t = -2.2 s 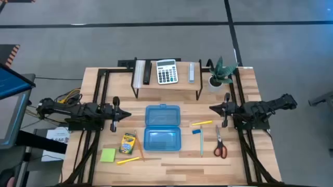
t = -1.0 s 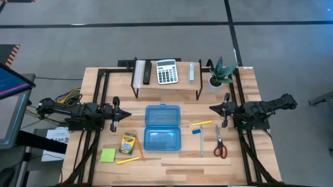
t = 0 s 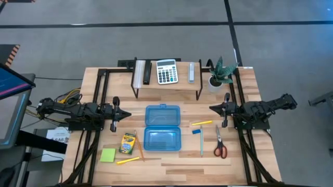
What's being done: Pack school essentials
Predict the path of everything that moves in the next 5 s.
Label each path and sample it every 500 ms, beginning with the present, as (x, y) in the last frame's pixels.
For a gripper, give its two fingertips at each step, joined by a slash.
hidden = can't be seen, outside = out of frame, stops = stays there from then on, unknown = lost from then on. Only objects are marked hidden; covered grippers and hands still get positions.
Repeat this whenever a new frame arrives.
robot's left gripper: (131, 115)/(131, 115) (131, 115)/(131, 115) (131, 115)/(131, 115) (131, 114)/(131, 114) (131, 113)/(131, 113) (132, 115)/(132, 115) (136, 116)/(136, 116) (138, 125)/(138, 125) (137, 133)/(137, 134) (134, 143)/(133, 147) (128, 156)/(128, 160)

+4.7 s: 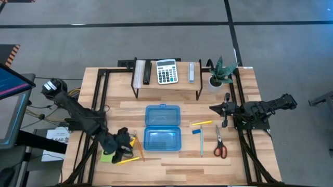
robot's left gripper: (133, 150)/(132, 154) (124, 159)/(125, 165) (120, 161)/(121, 167) (118, 160)/(119, 166) (117, 156)/(118, 163) (120, 156)/(121, 162) (120, 156)/(121, 161) (121, 161)/(121, 162) (121, 161)/(121, 162) (126, 158)/(126, 158) (128, 157)/(128, 158)

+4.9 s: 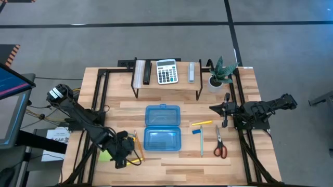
yellow marker: (131, 162) (131, 162) (132, 162) (131, 160) (130, 159) (130, 158) (130, 157) (140, 148) (150, 139) (157, 135) (160, 137)
robot's left gripper: (129, 155)/(129, 155) (124, 166)/(124, 169) (123, 160)/(124, 166) (122, 161)/(122, 163) (122, 161)/(122, 162) (122, 159)/(122, 160) (123, 159)/(123, 160) (134, 148)/(134, 148) (151, 137)/(151, 137) (152, 135)/(152, 136) (155, 137)/(155, 139)

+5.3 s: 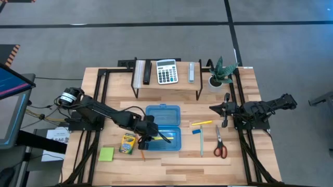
robot's left gripper: (154, 135)/(154, 138) (150, 133)/(149, 137) (151, 139)/(151, 144) (157, 137)/(156, 141) (159, 132)/(158, 136) (158, 129)/(157, 133) (150, 120)/(149, 124) (150, 123)/(149, 127) stops
robot's right gripper: (210, 108)/(210, 107) (210, 108)/(210, 107) (210, 108)/(210, 107) (210, 108)/(210, 107) (210, 108)/(210, 107) (210, 108)/(210, 107) (210, 107)/(210, 106) (214, 101)/(215, 100) (208, 106)/(208, 104) (204, 121)/(205, 116) (210, 124)/(210, 119)

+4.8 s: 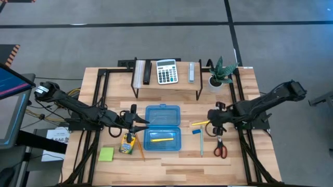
yellow marker: (202, 123) (202, 123) (202, 121) (202, 119) (201, 119) (194, 118) (186, 120) (171, 132) (163, 134) stops
robot's right gripper: (210, 123)/(211, 118) (209, 125)/(210, 120) (209, 124)/(209, 121) (208, 122)/(208, 120) (208, 122)/(208, 120) (205, 122)/(205, 120) (190, 123)/(190, 121) (176, 135)/(176, 133) (170, 137)/(170, 132) (184, 134)/(184, 129) (212, 131)/(214, 127)

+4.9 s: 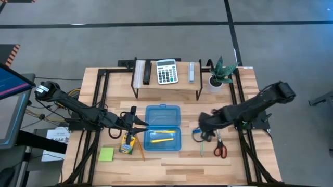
red-handled scissors: (220, 144) (220, 144) (220, 145) (215, 135) (210, 124) (209, 123) (208, 119) (203, 117) (196, 120) (193, 122) (193, 122)
robot's right gripper: (206, 130)/(208, 126) (222, 143)/(225, 140) (221, 153)/(224, 149) (213, 136)/(215, 133) (211, 128)/(214, 125) (212, 126)/(213, 124) (212, 123)/(213, 123) (208, 122)/(208, 121) (196, 126)/(196, 126) (199, 126)/(199, 123) (200, 129)/(202, 122)

